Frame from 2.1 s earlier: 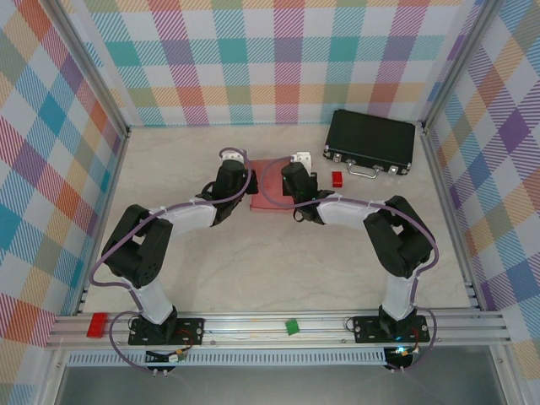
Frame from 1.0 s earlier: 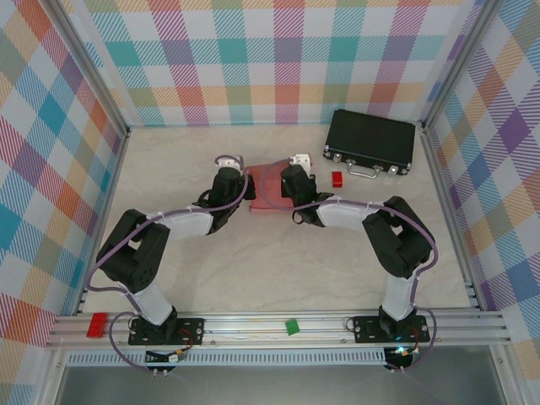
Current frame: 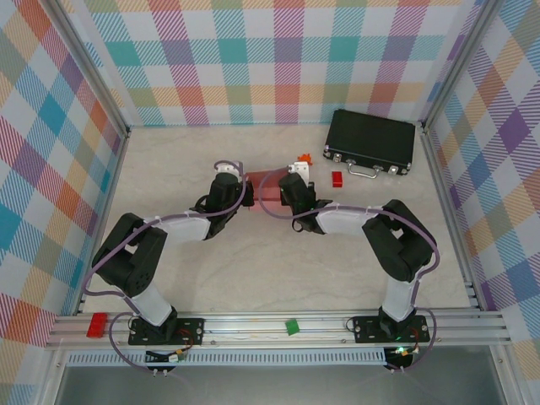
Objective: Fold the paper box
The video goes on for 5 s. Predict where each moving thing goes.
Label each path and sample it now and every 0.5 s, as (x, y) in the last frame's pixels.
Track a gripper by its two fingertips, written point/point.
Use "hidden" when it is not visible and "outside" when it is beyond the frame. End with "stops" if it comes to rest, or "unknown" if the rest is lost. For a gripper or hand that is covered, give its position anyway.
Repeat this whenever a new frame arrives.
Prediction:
pink paper box: (272, 191) (273, 195) (274, 199) (275, 202) (276, 204) (278, 206) (276, 207) (273, 207) stops
robot's left gripper: (250, 184)/(250, 184) (255, 189)/(255, 189) (254, 191)/(254, 191) (256, 194)/(256, 194) (256, 200)/(256, 200) (258, 209)/(259, 210) (257, 214)/(262, 215) (252, 214)/(263, 217) (249, 215)/(263, 221) (242, 218)/(261, 226) (224, 216)/(247, 226)
robot's right gripper: (293, 184)/(295, 183) (298, 188)/(300, 188) (294, 187)/(298, 187) (295, 194)/(299, 194) (294, 201)/(299, 200) (290, 208)/(300, 206) (291, 215)/(305, 213) (295, 219)/(310, 216) (298, 223)/(314, 220) (303, 227)/(320, 224) (317, 231)/(336, 230)

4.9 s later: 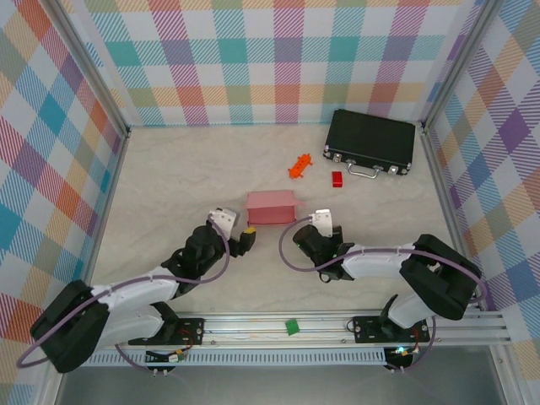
robot's left gripper: (230, 217)/(252, 228) (187, 209)/(216, 208) (193, 184)/(219, 177) (222, 188)/(242, 181) (236, 199)/(249, 195) (239, 209)/(249, 206) (240, 217)/(249, 214) (243, 221)/(251, 219) (243, 230)/(251, 227) (231, 210)/(249, 205) (235, 205)/(253, 205)
robot's right gripper: (312, 231)/(331, 228) (342, 221)/(362, 224) (338, 180)/(358, 183) (300, 182)/(314, 183) (293, 194)/(306, 195) (291, 201)/(302, 202) (290, 209)/(299, 210) (286, 204)/(292, 204) (279, 200)/(286, 200) (292, 181)/(305, 182) (291, 218)/(305, 225)

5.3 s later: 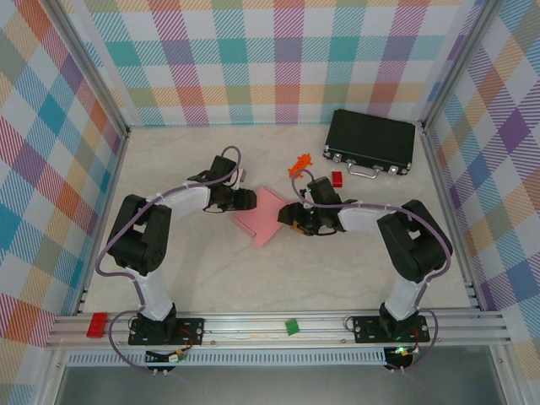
pink paper box: (262, 215) (259, 218) (259, 219) (259, 218) (255, 214) (252, 211) (251, 210) stops
robot's left gripper: (240, 204)/(253, 203) (236, 220)/(249, 215) (235, 219)/(247, 214) (238, 216)/(245, 214) (237, 215)/(244, 211) (232, 213)/(240, 207) (232, 220)/(239, 214) (227, 220)/(235, 214) (224, 218)/(233, 212) (229, 210)/(238, 204) (231, 209)/(239, 204)
robot's right gripper: (279, 219)/(292, 226) (270, 205)/(282, 211) (269, 215)/(279, 220) (265, 214)/(273, 219) (264, 209)/(271, 215) (255, 197)/(262, 202) (242, 193)/(249, 198) (247, 185)/(256, 188) (250, 190)/(260, 193) (248, 200)/(258, 204) (249, 201)/(259, 204)

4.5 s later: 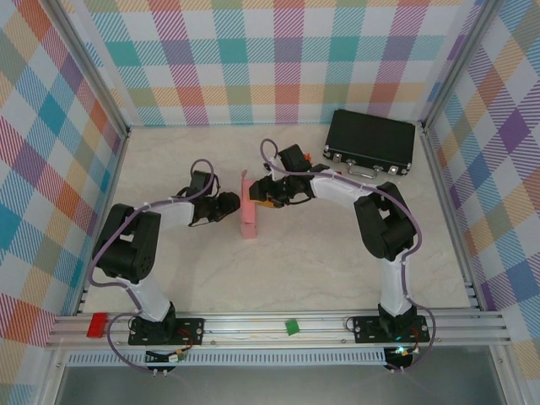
pink paper box: (249, 208) (248, 208) (249, 208) (249, 208) (249, 208) (249, 208) (249, 208) (248, 208) (254, 210) (260, 211) (267, 208)
robot's left gripper: (229, 210)/(238, 204) (231, 209)/(239, 204) (229, 208)/(238, 202) (213, 193)/(229, 185) (223, 189)/(252, 182) (234, 195)/(261, 195) (238, 200)/(258, 202) (240, 199)/(255, 203) (246, 198)/(260, 205) (259, 198)/(267, 210) (270, 195)/(273, 208)
robot's right gripper: (248, 200)/(258, 204) (249, 201)/(259, 205) (251, 199)/(262, 203) (259, 190)/(271, 194) (295, 198)/(307, 203) (304, 201)/(316, 206) (305, 201)/(317, 207) (306, 202)/(318, 208) (308, 201)/(320, 207) (314, 202)/(326, 208) (322, 204)/(334, 211)

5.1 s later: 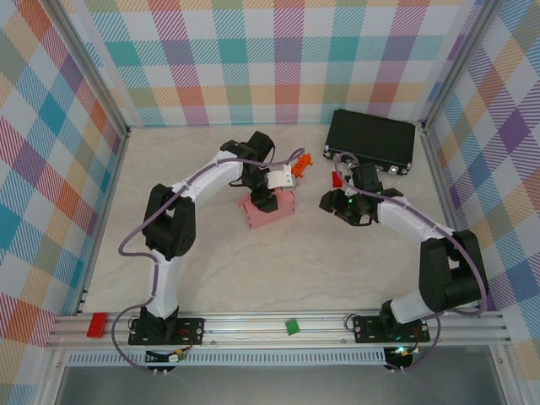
pink paper box: (269, 207) (272, 205) (272, 205) (272, 205) (272, 205) (272, 205) (273, 205) (275, 203) (278, 201) stops
robot's left gripper: (272, 194)/(274, 208) (277, 192)/(276, 208) (277, 183)/(278, 207) (255, 149)/(275, 167) (205, 194)/(233, 189) (221, 215)/(246, 204) (237, 211)/(256, 204) (249, 203)/(261, 199) (255, 199)/(266, 196) (254, 201)/(266, 197) (241, 202)/(261, 199)
robot's right gripper: (323, 206)/(335, 213) (325, 207)/(337, 213) (322, 206)/(335, 213) (312, 191)/(324, 195) (301, 188)/(312, 190) (293, 192)/(305, 193) (289, 194)/(299, 195) (290, 199)/(299, 201) (293, 203)/(304, 206) (294, 200)/(306, 202) (299, 196)/(316, 197)

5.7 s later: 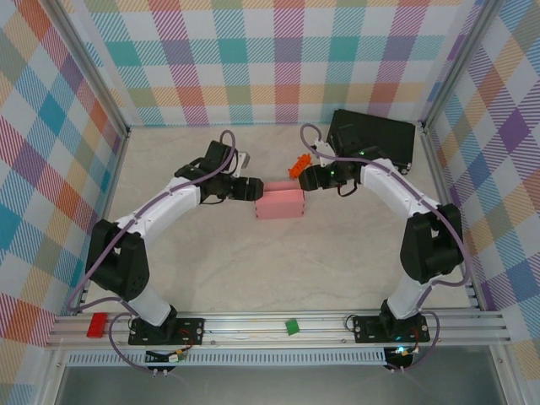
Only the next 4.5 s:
robot's left gripper: (237, 189)/(258, 191) (242, 191)/(259, 193) (245, 190)/(259, 191) (250, 189)/(259, 190) (252, 191)/(258, 191) (253, 191)/(258, 191) (252, 191)/(257, 191) stops
robot's right gripper: (301, 184)/(316, 181) (301, 188)/(314, 186) (301, 189)/(312, 187) (301, 188)/(309, 187) (300, 188)/(306, 188) stops

